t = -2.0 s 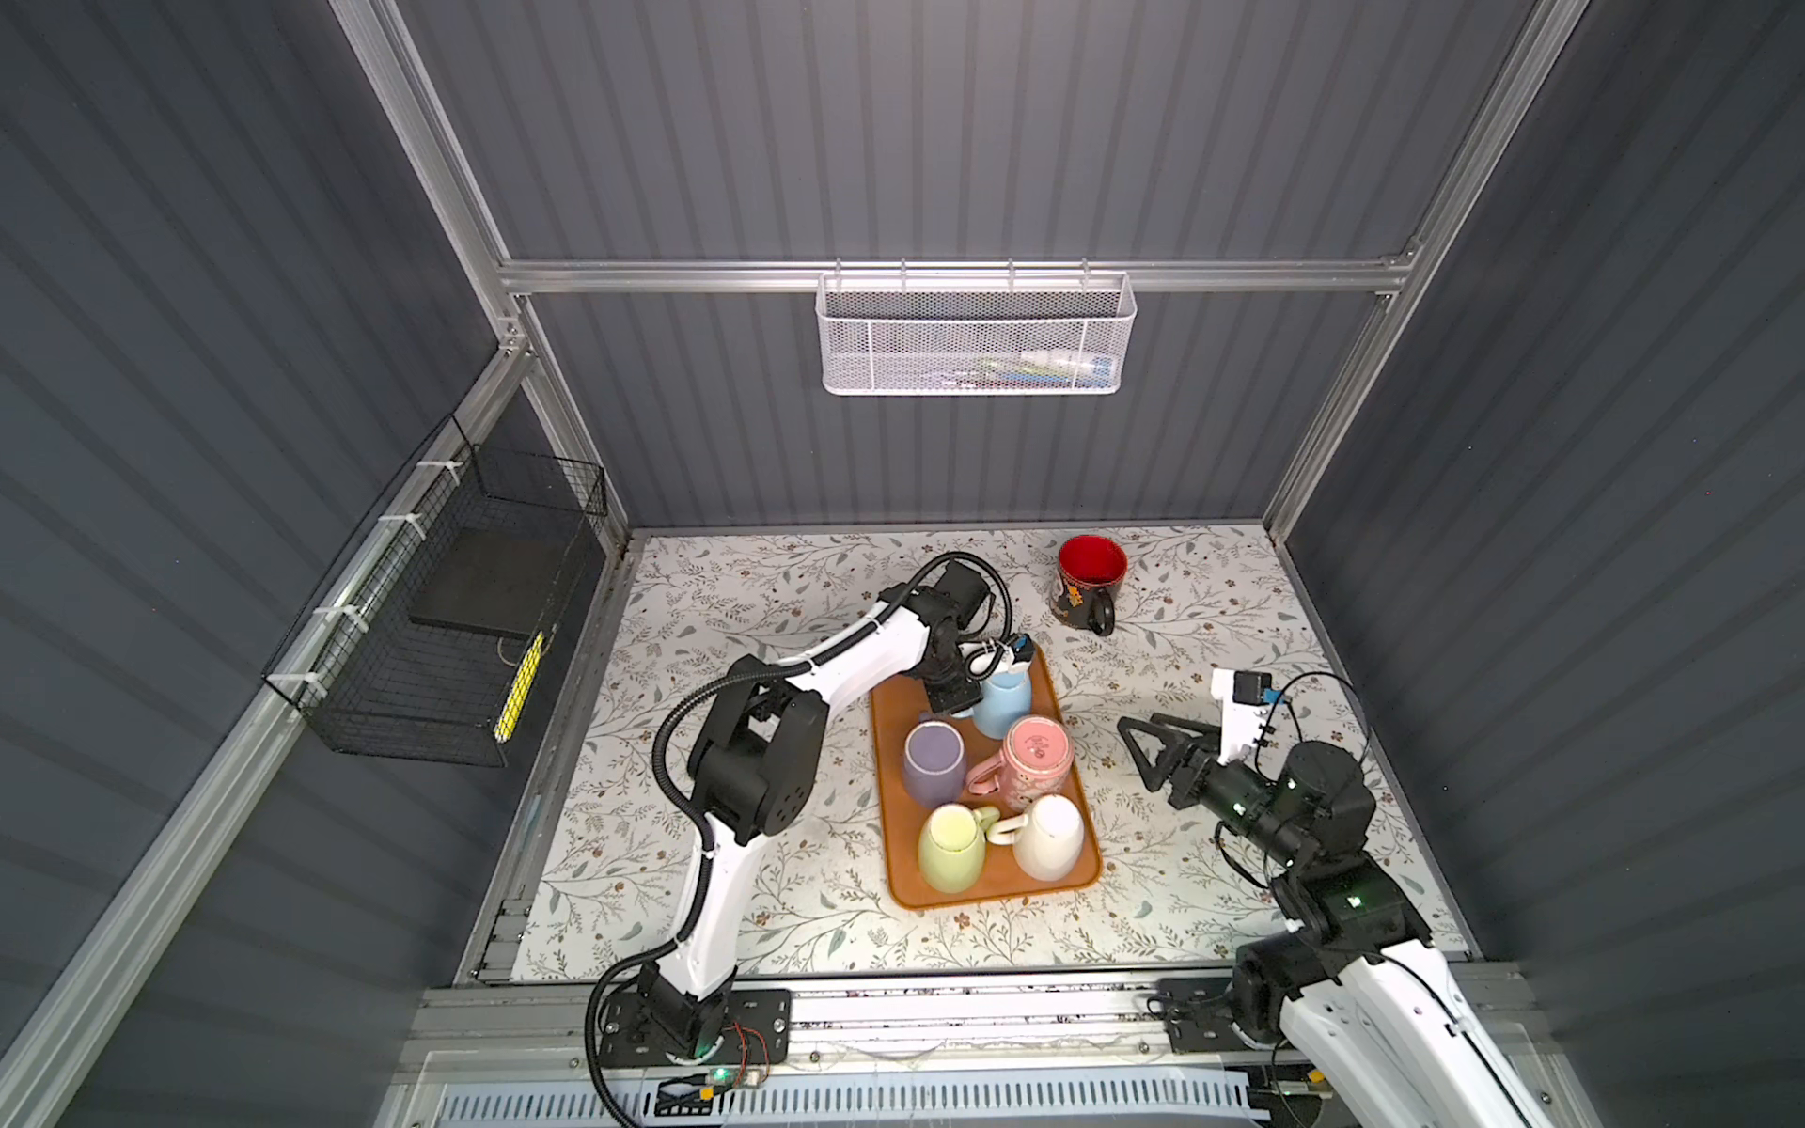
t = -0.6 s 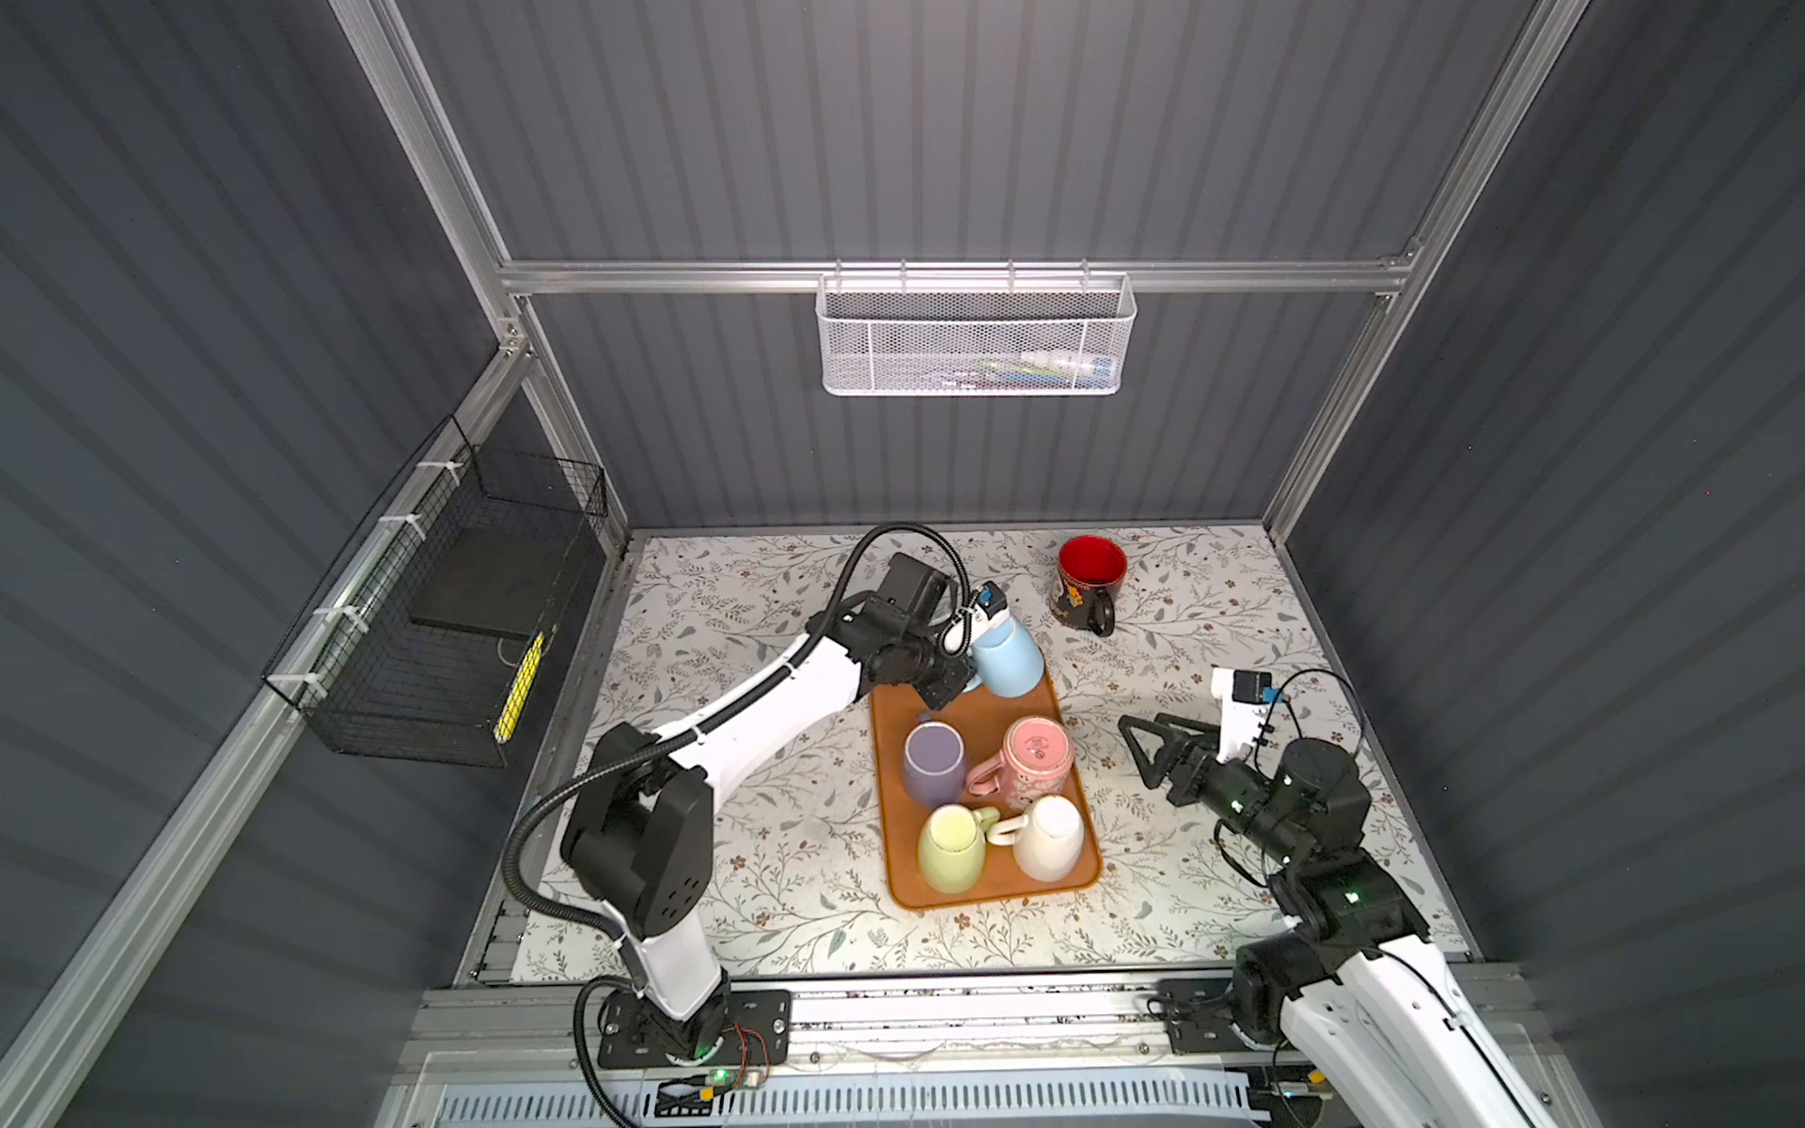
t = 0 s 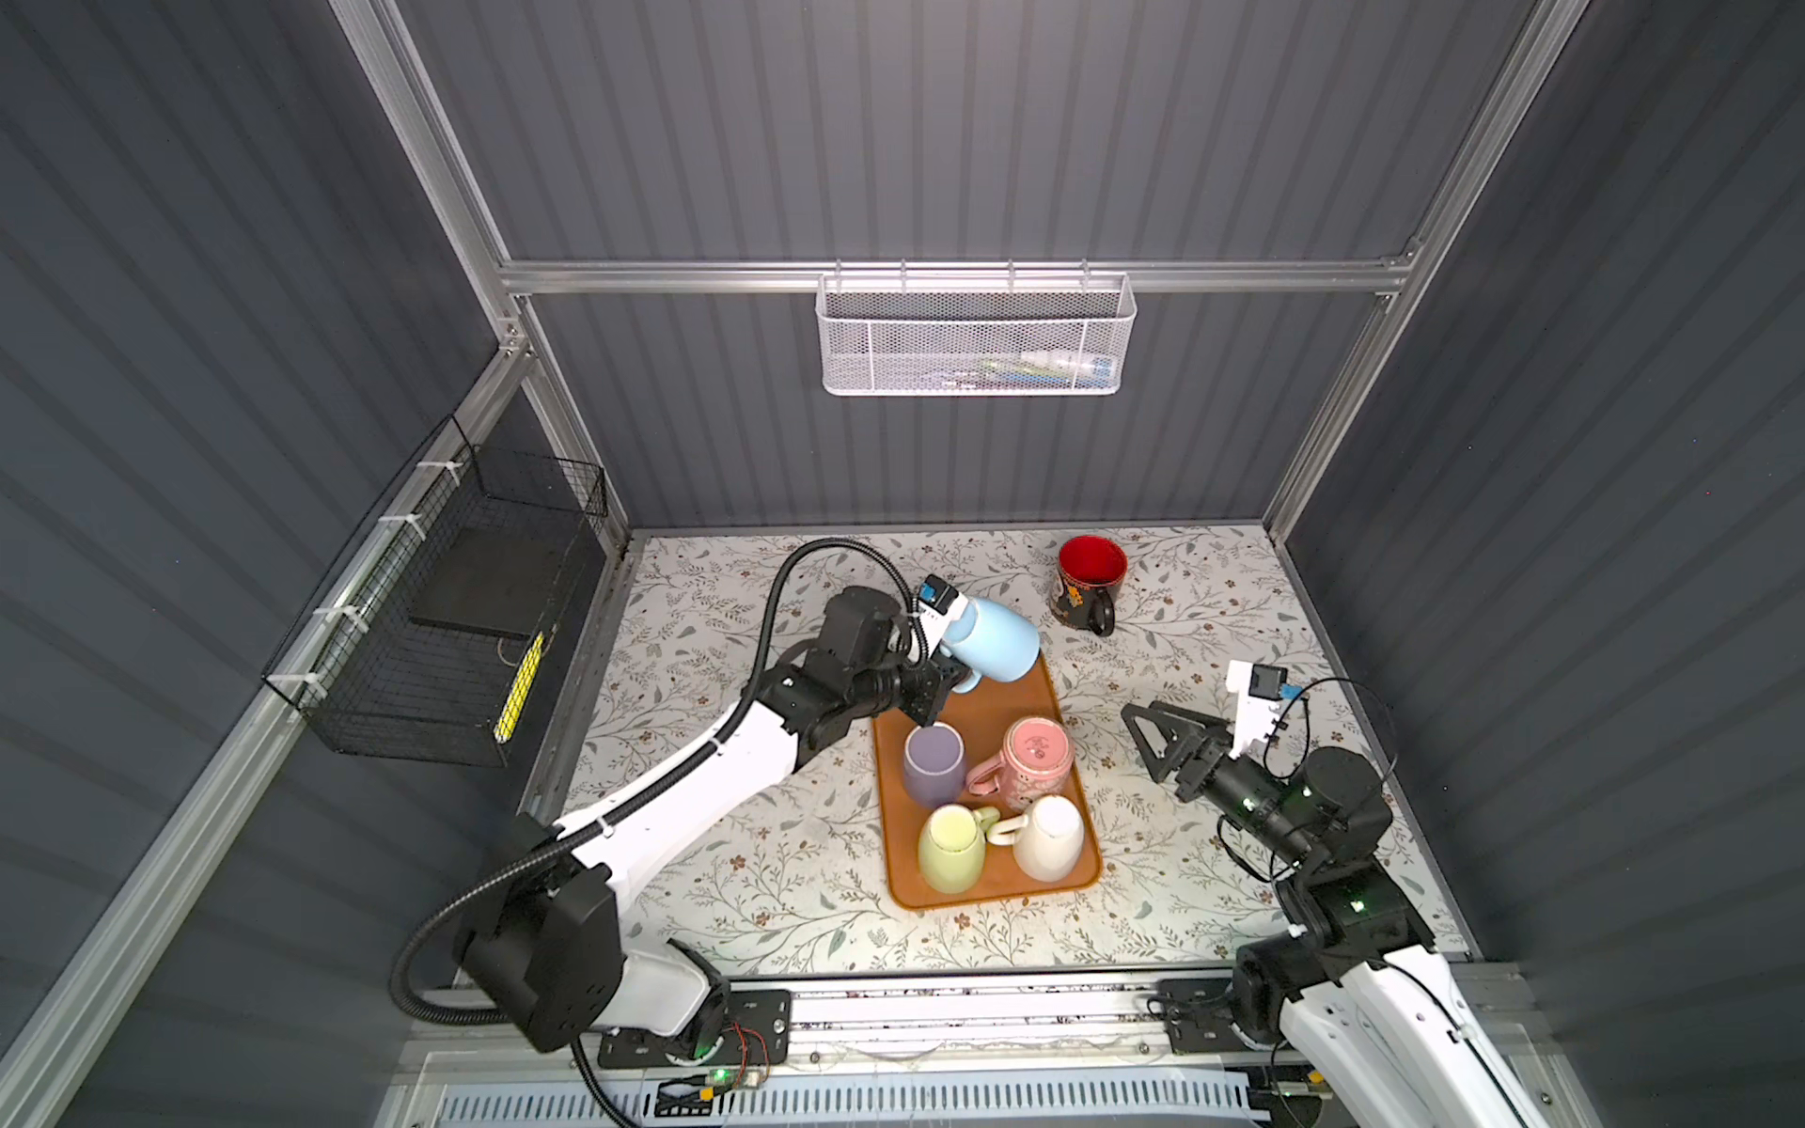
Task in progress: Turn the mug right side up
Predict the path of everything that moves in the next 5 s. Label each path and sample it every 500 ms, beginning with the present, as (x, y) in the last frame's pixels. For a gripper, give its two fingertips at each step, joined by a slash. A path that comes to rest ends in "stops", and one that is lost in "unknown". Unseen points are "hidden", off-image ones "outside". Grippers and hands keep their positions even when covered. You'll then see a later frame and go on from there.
light blue mug: (993, 640) (973, 606) (956, 573) (950, 571) (944, 570) (941, 568) (938, 566) (937, 564) (938, 562) (947, 562) (967, 565)
robot's left gripper: (961, 666)/(968, 671) (958, 651)/(965, 653) (965, 614)/(969, 615) (971, 611)/(974, 611) (967, 611)/(969, 610) (967, 609)/(968, 608) (967, 608)/(968, 607) (965, 606)/(966, 605) (964, 606)/(965, 604) (961, 607)/(967, 602) (932, 612)/(954, 610)
robot's right gripper: (1125, 708)/(1150, 705) (1122, 700)/(1135, 693) (1094, 677)/(1100, 673) (1044, 649)/(1048, 642) (1011, 622)/(1014, 616) (983, 609)/(985, 604) (974, 600)/(975, 598) (967, 601)/(968, 600) (968, 600)/(968, 599) (981, 596)/(982, 596) (999, 599)/(1000, 599)

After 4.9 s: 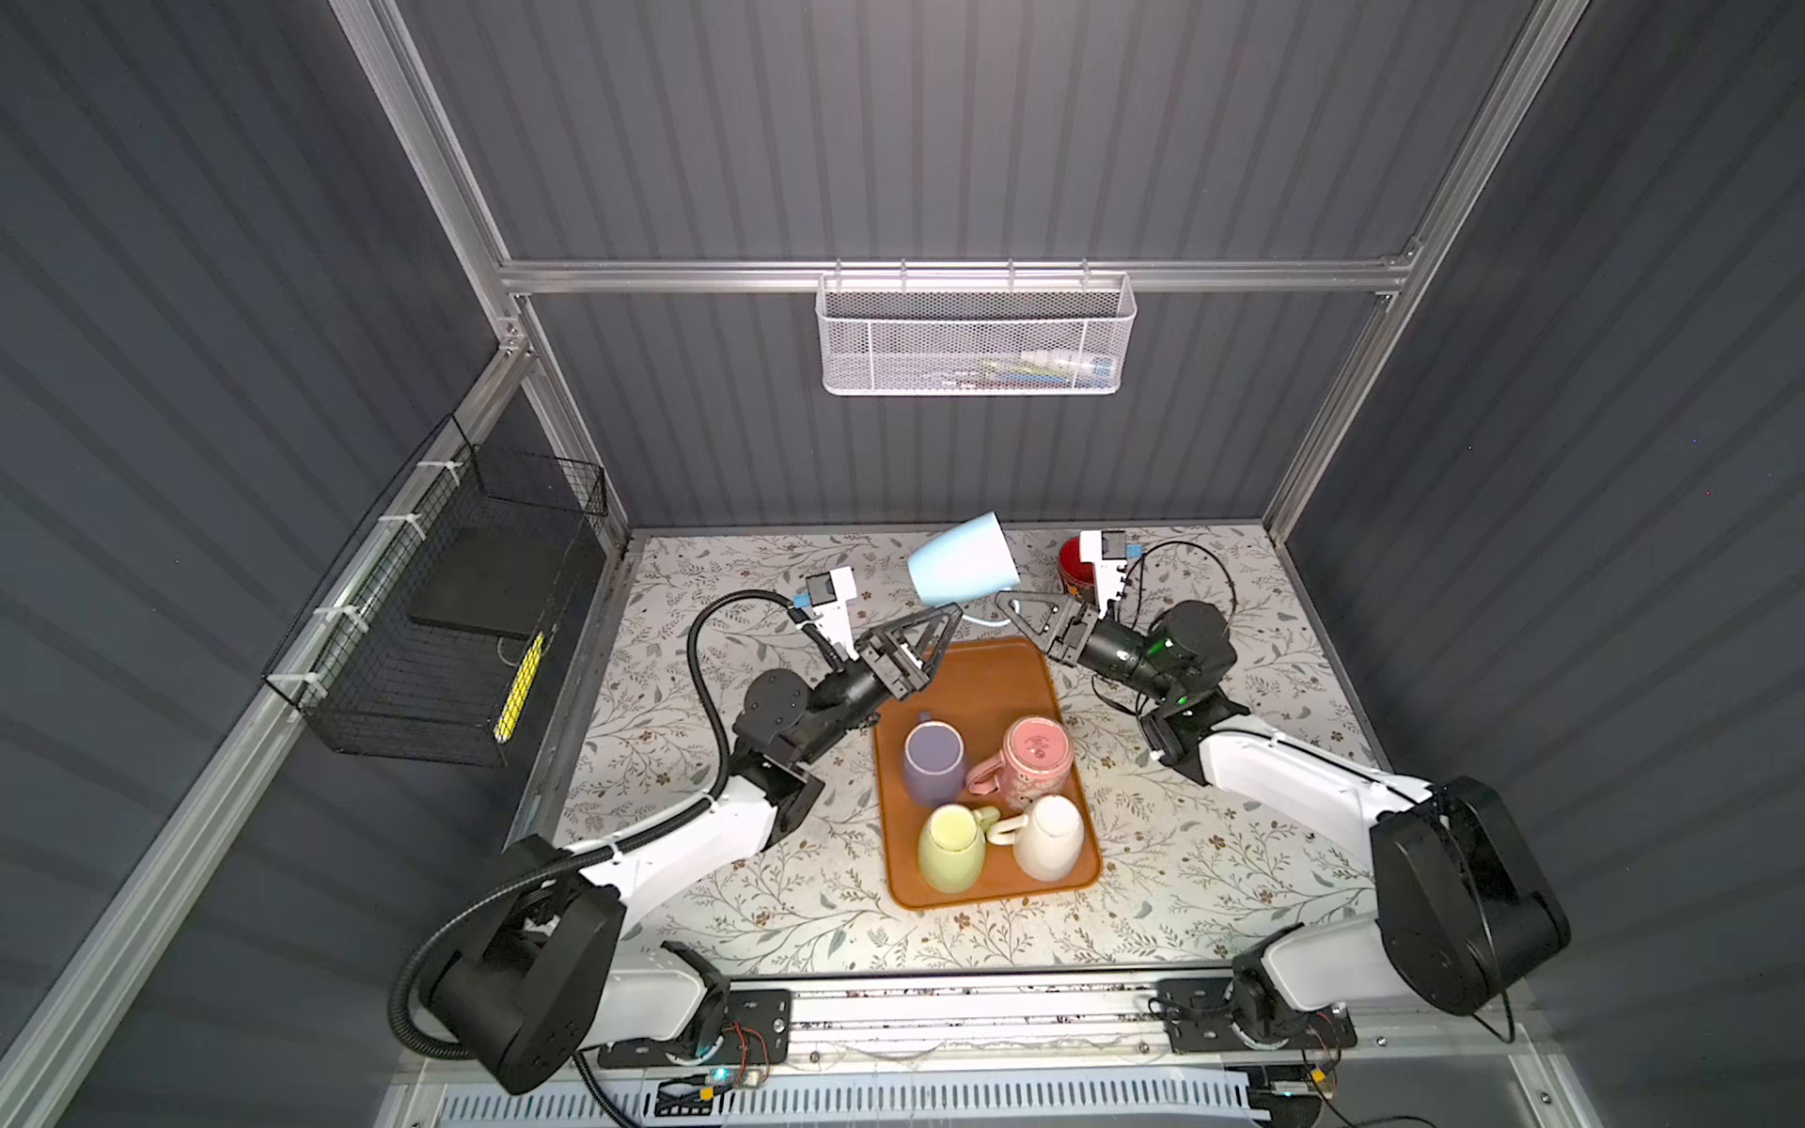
light blue mug: (965, 564) (983, 568) (1001, 572) (1009, 574) (1018, 576) stops
robot's left gripper: (938, 611)/(957, 608) (858, 623)/(916, 610) (798, 670)/(865, 654) (782, 726)/(852, 709) (779, 740)/(849, 724) (785, 740)/(855, 725) stops
robot's right gripper: (996, 598)/(997, 598) (1007, 608)/(1012, 608) (1022, 599)/(1029, 599) (1021, 597)/(1030, 598) (1028, 589)/(1038, 589) (1028, 595)/(1038, 594) (1021, 590)/(1031, 590) (1027, 596)/(1037, 596) (1027, 599)/(1036, 598) (1020, 591)/(1039, 590) (1020, 585)/(1050, 583)

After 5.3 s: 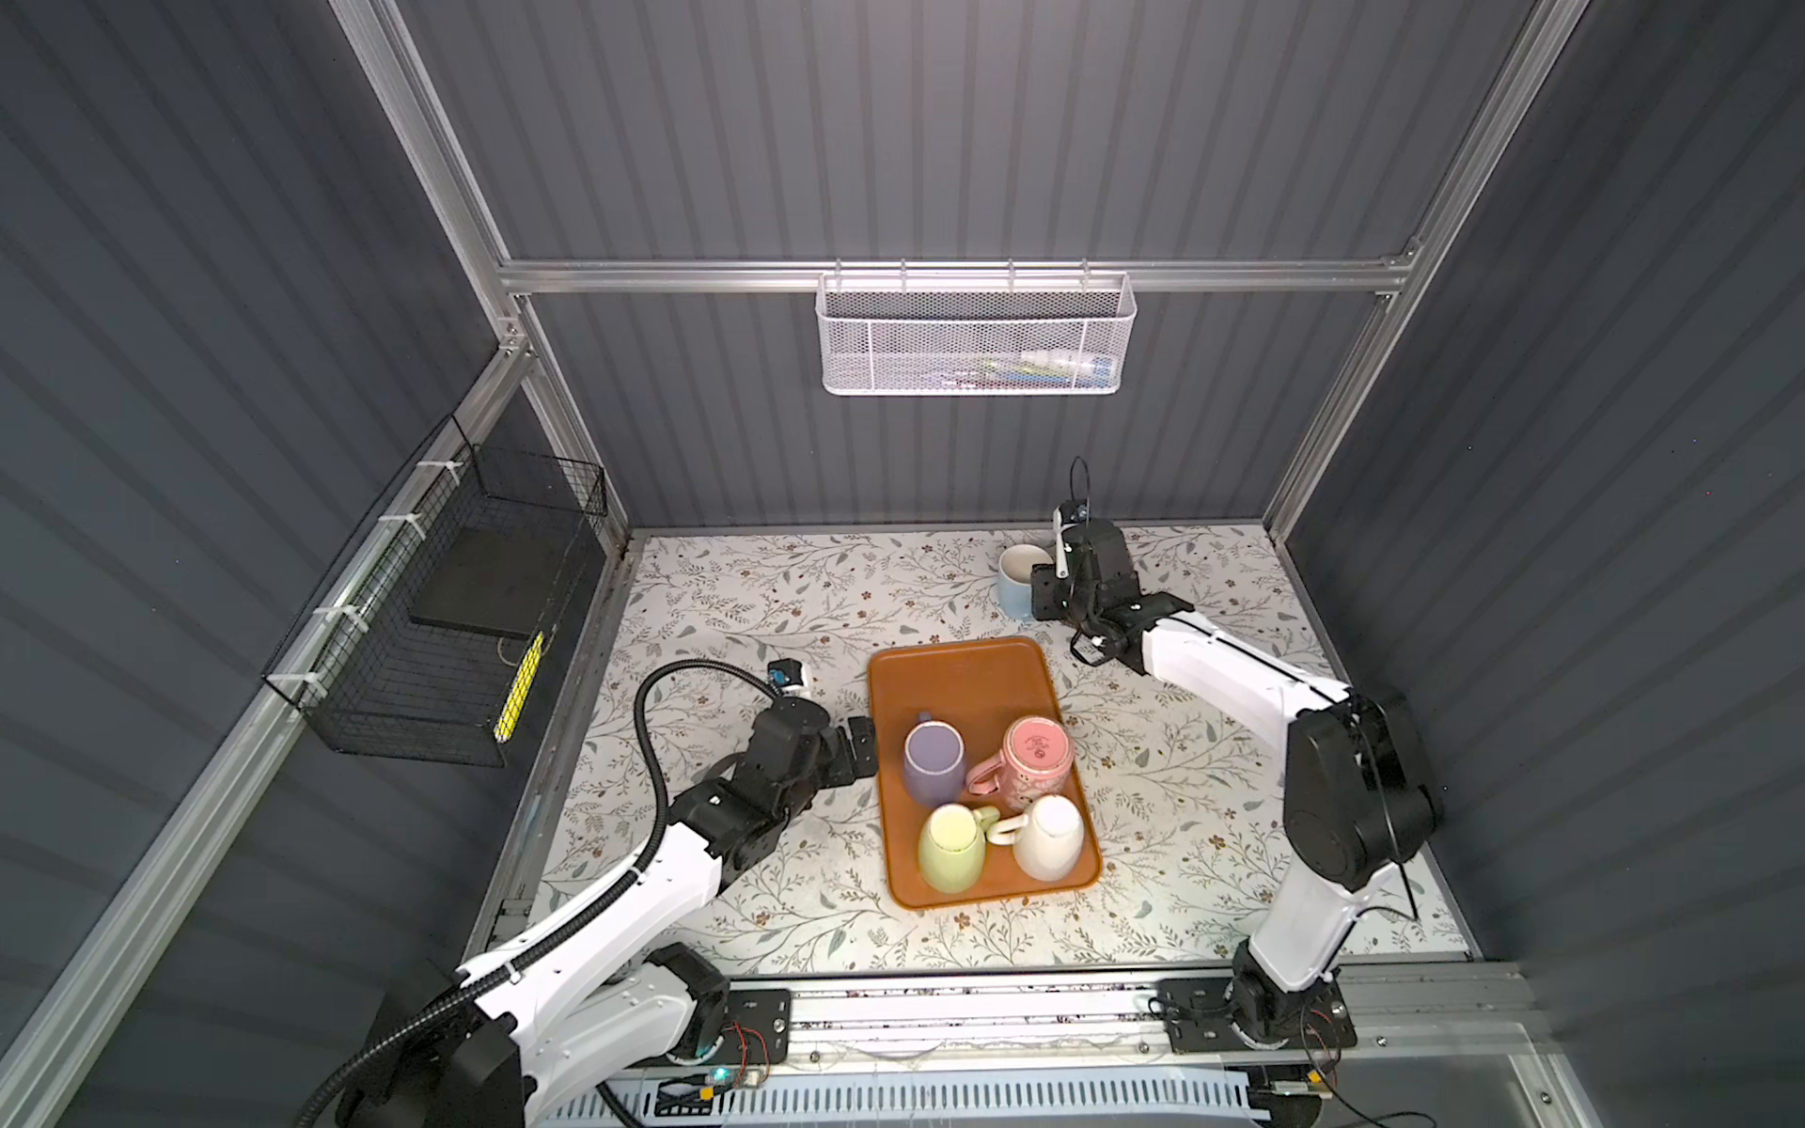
purple mug: (934, 761) (934, 761) (934, 761) (934, 761) (949, 744) (970, 724) stops
robot's left gripper: (804, 735)/(872, 725) (828, 750)/(860, 749) (851, 781)/(882, 782) (876, 787)/(906, 789) (893, 775)/(925, 777) (910, 745)/(946, 747) (908, 727)/(949, 731) (858, 721)/(913, 727) (832, 743)/(891, 749) stops
robot's right gripper: (1031, 577)/(1065, 575) (1054, 611)/(1092, 608) (1067, 669)/(1109, 664) (1074, 691)/(1116, 686) (1072, 695)/(1115, 689) (1070, 696)/(1114, 691) (1064, 691)/(1106, 686) (1019, 663)/(1069, 660) (973, 672)/(1024, 677) (944, 666)/(994, 670) (916, 676)/(964, 671)

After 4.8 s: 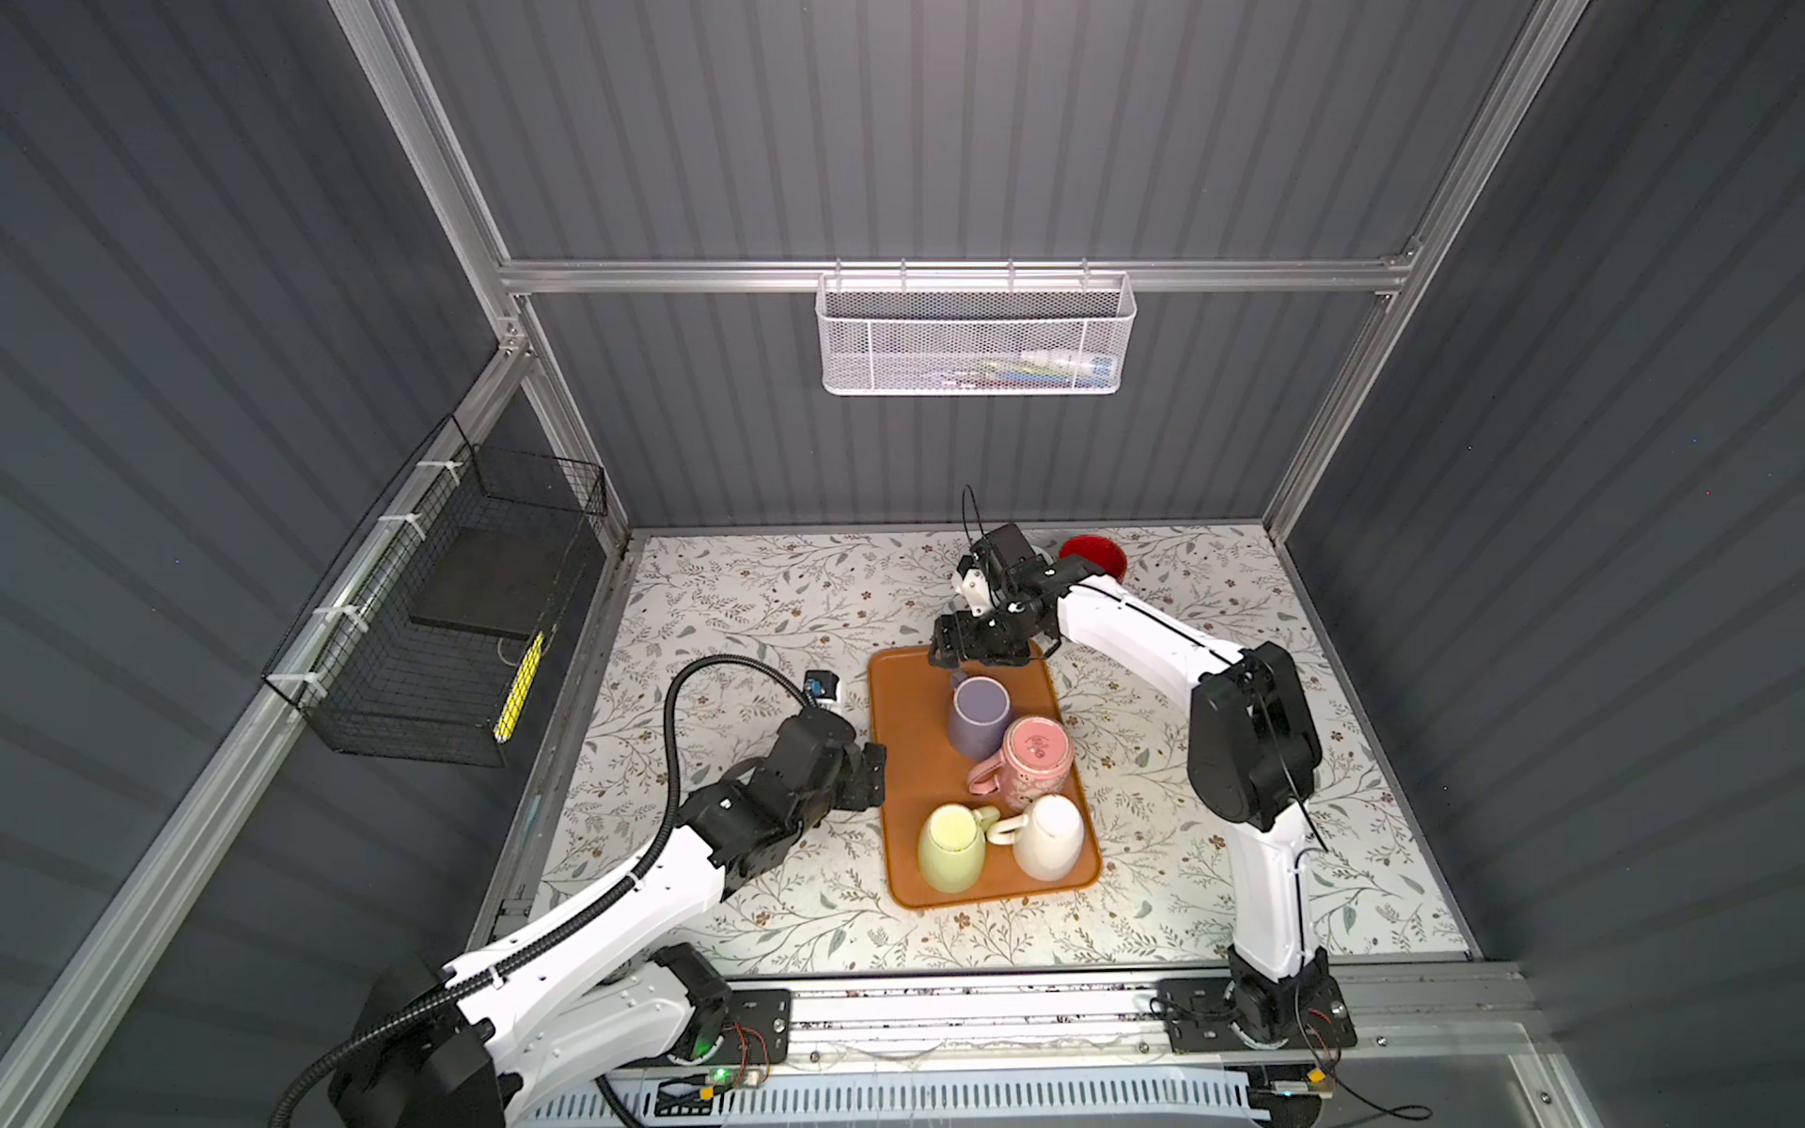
purple mug: (979, 716) (976, 725) (970, 728) (967, 730) (967, 730) (967, 730) (967, 732) (965, 744) stops
robot's left gripper: (826, 749)/(884, 753) (819, 748)/(879, 752) (816, 751)/(876, 754) (835, 751)/(883, 752) (867, 689)/(906, 687) (896, 676)/(940, 676) (901, 685)/(942, 685) (886, 717)/(920, 717) (891, 745)/(922, 744) (877, 735)/(917, 735) (871, 736)/(913, 736)
robot's right gripper: (928, 662)/(976, 660) (905, 692)/(953, 684) (881, 704)/(926, 694) (898, 676)/(945, 663) (973, 698)/(999, 687) (986, 693)/(1006, 684) (985, 702)/(1003, 693) (981, 711)/(998, 703) (974, 716)/(1007, 700) (955, 731)/(1000, 704) (953, 758)/(999, 725)

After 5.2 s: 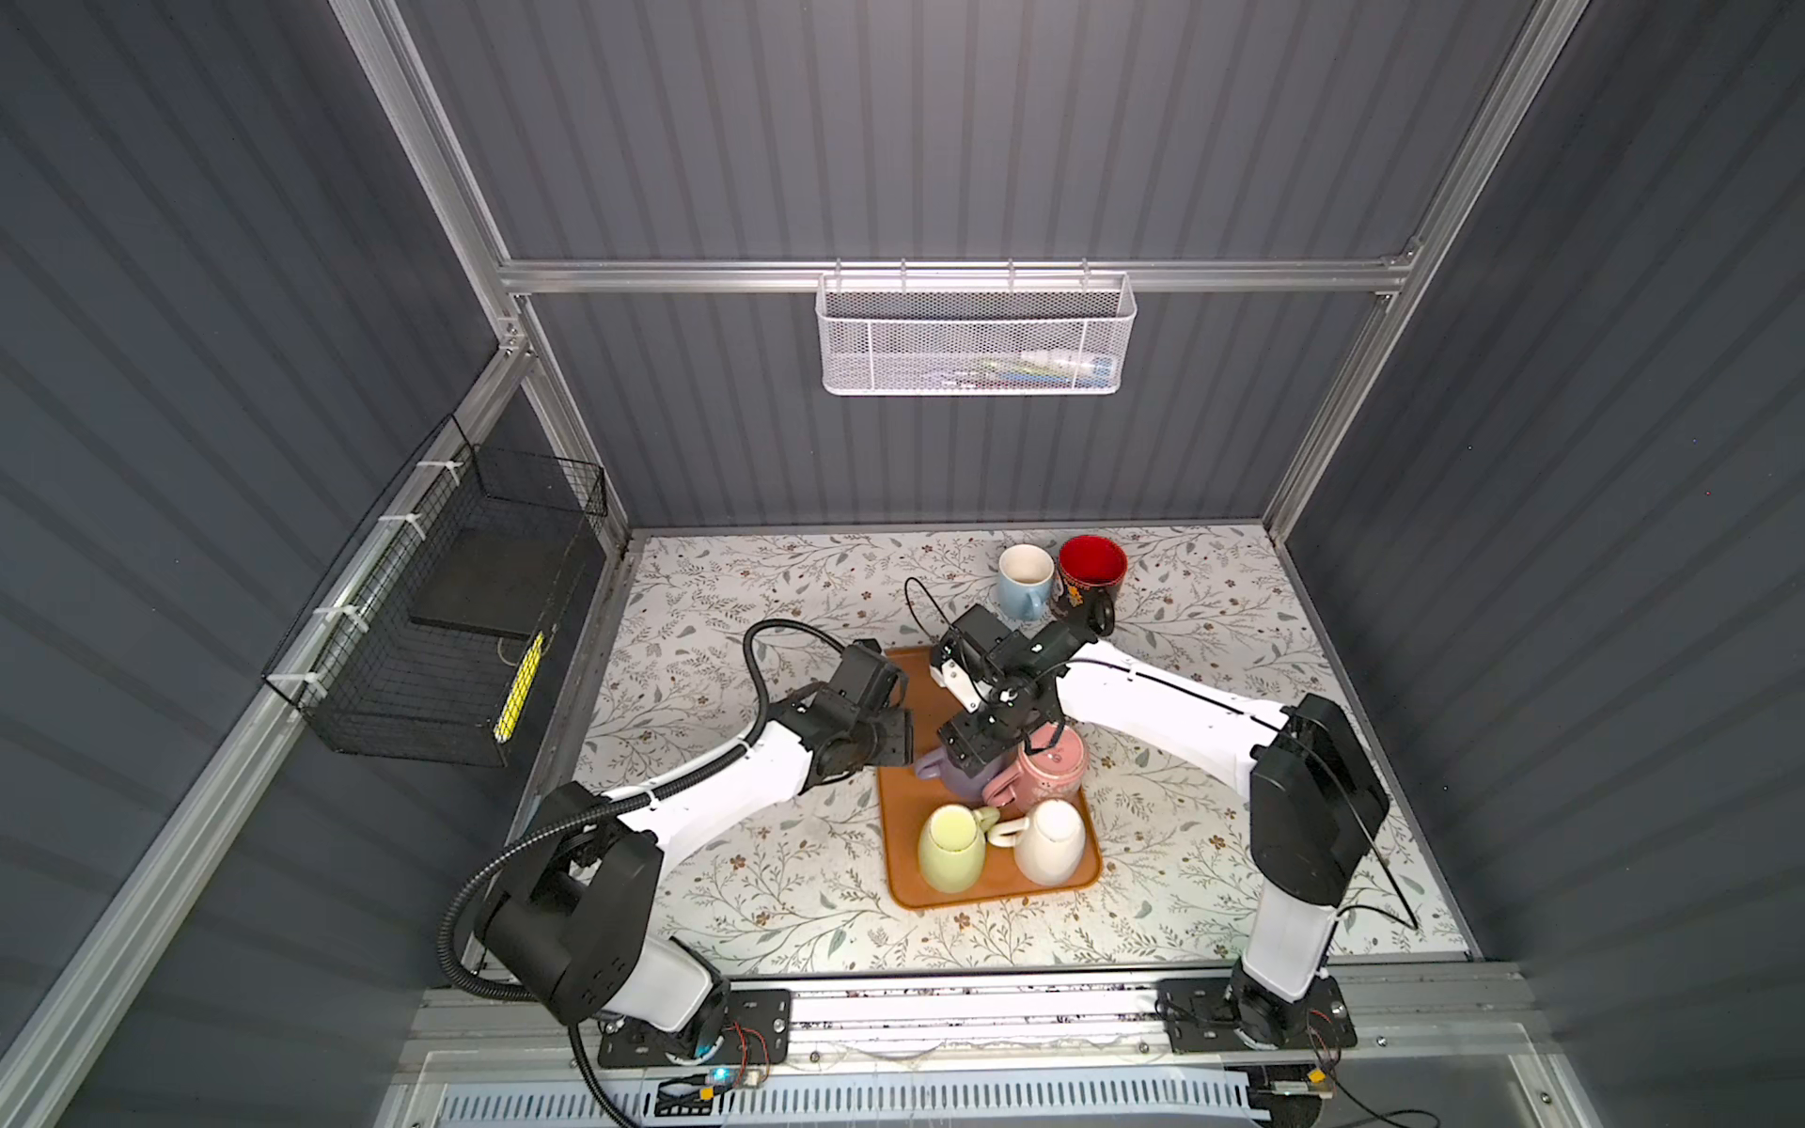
robot's left gripper: (869, 736)/(912, 736) (863, 736)/(907, 737) (851, 735)/(899, 737) (824, 699)/(896, 713) (842, 668)/(898, 716) (867, 692)/(892, 738) (888, 706)/(903, 745) (910, 723)/(919, 751) (913, 732)/(920, 754) stops
robot's right gripper: (953, 763)/(998, 729) (943, 754)/(986, 721) (928, 740)/(972, 708) (964, 736)/(1011, 709) (1022, 730)/(1066, 710) (1049, 731)/(1084, 713) (1055, 728)/(1086, 715) (1065, 725)/(1095, 716) stops

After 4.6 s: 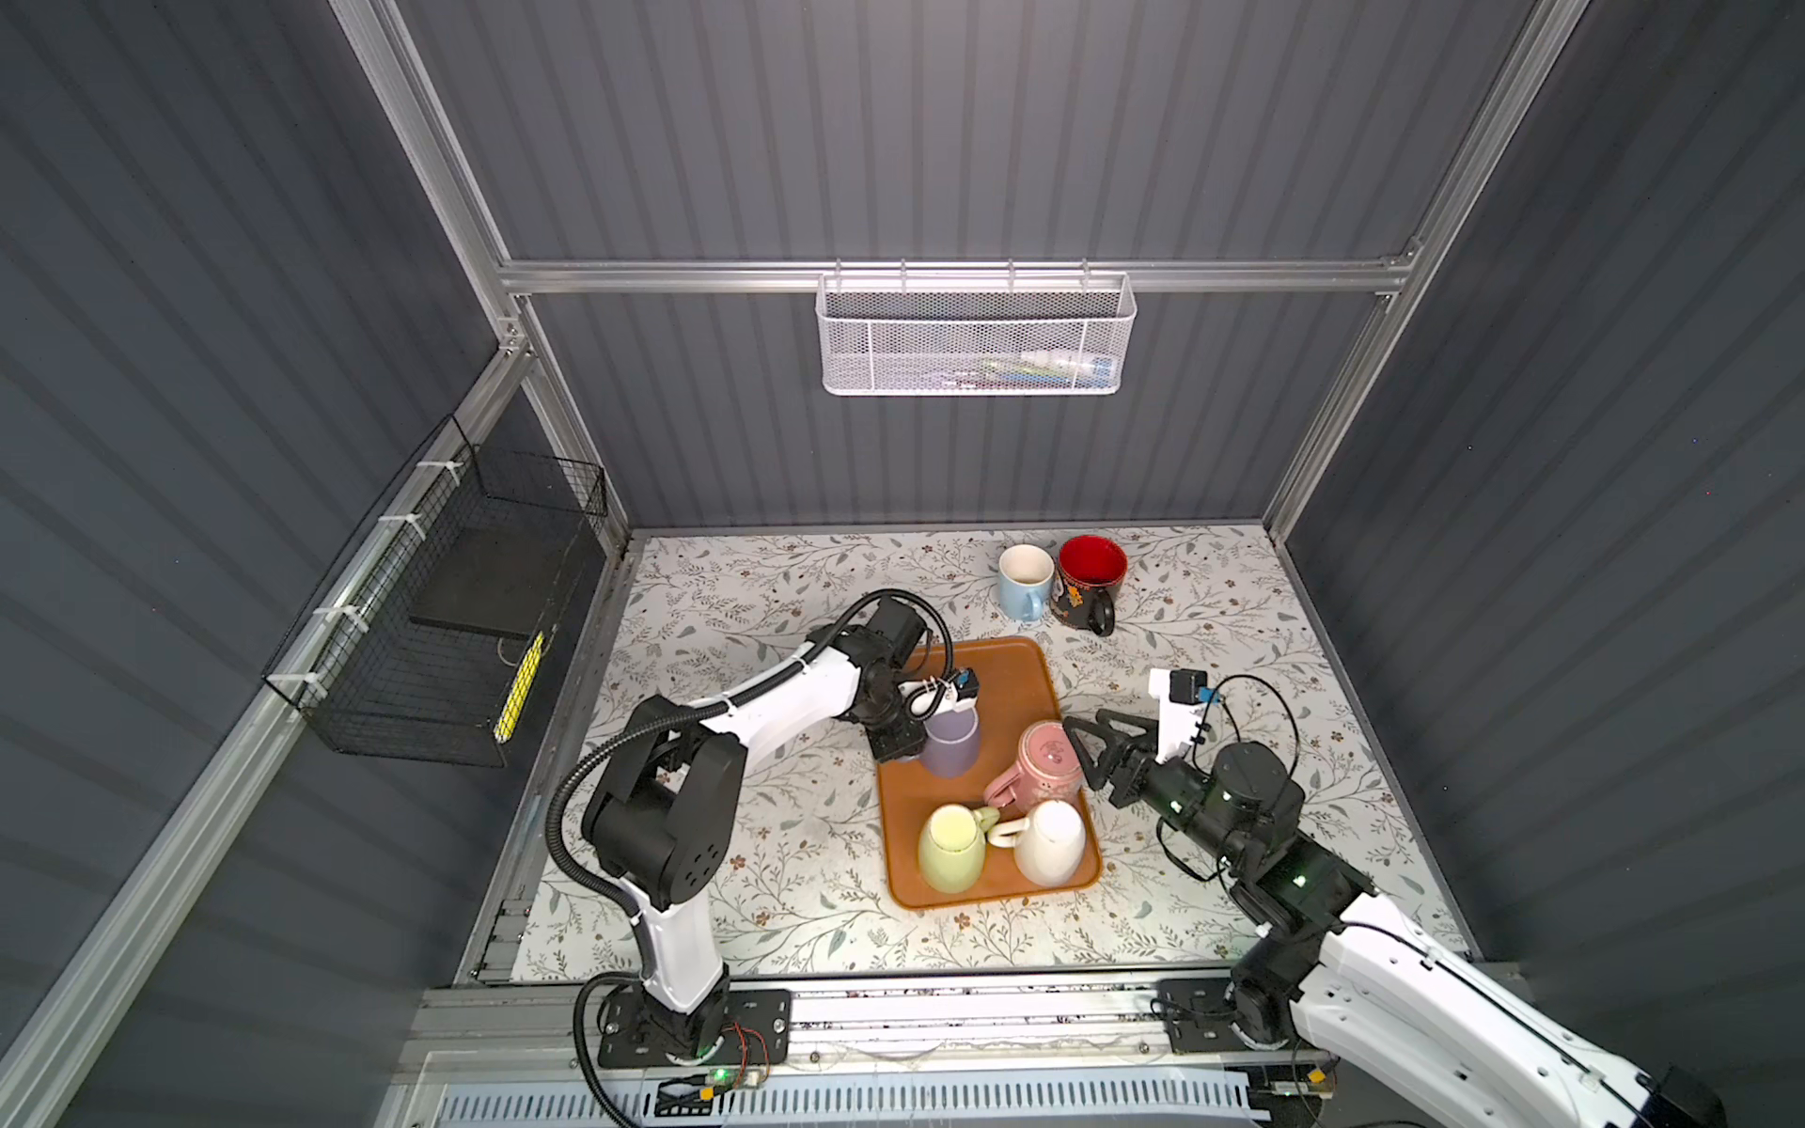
purple mug: (948, 733) (951, 733) (945, 728) (941, 672) (943, 610) (952, 570) (958, 551) (965, 533) (969, 525) stops
robot's left gripper: (912, 735)/(918, 753) (913, 740)/(917, 752) (909, 740)/(912, 749) (902, 696)/(908, 704) (921, 640)/(930, 647) (955, 608)/(960, 614) (970, 586)/(973, 592) (980, 583)/(982, 589) (986, 577)/(988, 582) stops
robot's right gripper: (1066, 721)/(1097, 713) (1071, 720)/(1103, 712) (1070, 718)/(1104, 712) (1069, 709)/(1102, 699) (1062, 717)/(1087, 697) (1042, 693)/(1055, 665) (1016, 635)/(1019, 613) (1005, 598)/(1005, 585) (1003, 580)/(999, 569) stops

